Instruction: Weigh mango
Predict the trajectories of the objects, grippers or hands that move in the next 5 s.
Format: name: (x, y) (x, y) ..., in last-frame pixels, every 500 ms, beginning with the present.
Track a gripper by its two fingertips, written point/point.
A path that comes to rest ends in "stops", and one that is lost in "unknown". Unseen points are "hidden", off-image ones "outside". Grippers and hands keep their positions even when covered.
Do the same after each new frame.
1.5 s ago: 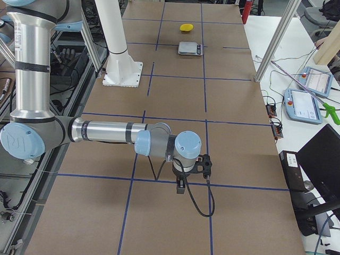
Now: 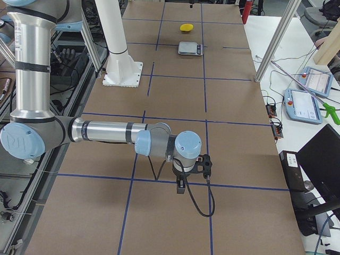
yellow mango: (186, 28) (186, 28) (187, 27) (187, 26) (187, 25) (187, 36) (188, 43) stops
right gripper: (191, 8)/(191, 3) (189, 17)/(189, 12) (188, 21)/(188, 16) (188, 25)/(188, 20) (187, 28)/(187, 24) (188, 39)/(187, 34) (188, 46)/(187, 41) (189, 46)/(187, 41) (191, 44)/(189, 39) outside outside

